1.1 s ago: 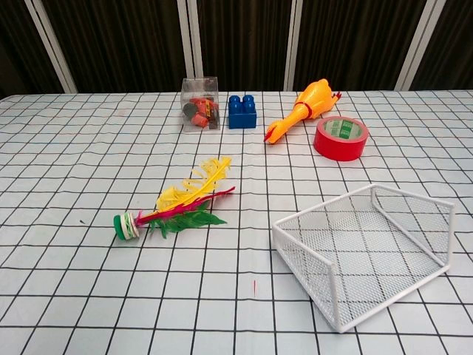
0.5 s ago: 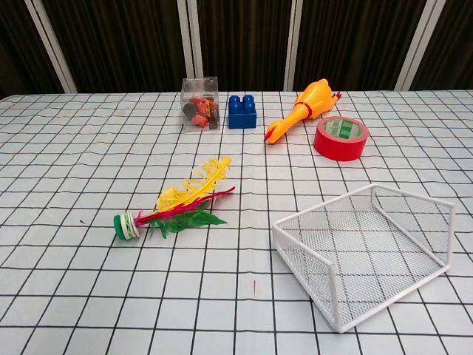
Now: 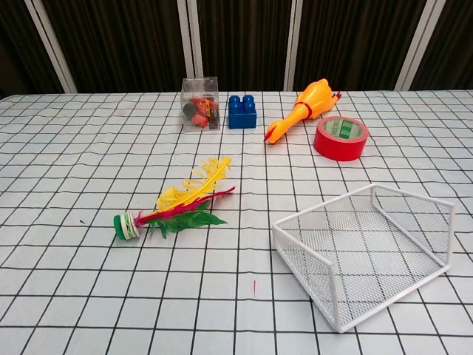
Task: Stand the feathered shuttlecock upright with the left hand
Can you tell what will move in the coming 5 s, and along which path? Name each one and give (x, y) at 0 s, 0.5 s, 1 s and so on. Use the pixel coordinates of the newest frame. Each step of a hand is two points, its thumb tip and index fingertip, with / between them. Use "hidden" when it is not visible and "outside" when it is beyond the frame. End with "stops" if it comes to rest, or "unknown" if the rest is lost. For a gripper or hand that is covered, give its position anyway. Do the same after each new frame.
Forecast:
colourful feathered shuttlecock: (177, 205) (177, 205) (177, 205) (177, 205) (176, 204) (176, 194) (169, 158) (106, 135) (101, 154) (96, 168) (90, 169)
left five-fingered robot hand: outside (117, 162)/(127, 135) (182, 175)/(185, 161) (197, 197)/(197, 179) (203, 196)/(201, 183) (196, 183)/(195, 174) (163, 143)/(161, 131) (91, 114)/(95, 110) (84, 139)/(90, 133) (74, 151)/(80, 116) (54, 144)/(56, 72)

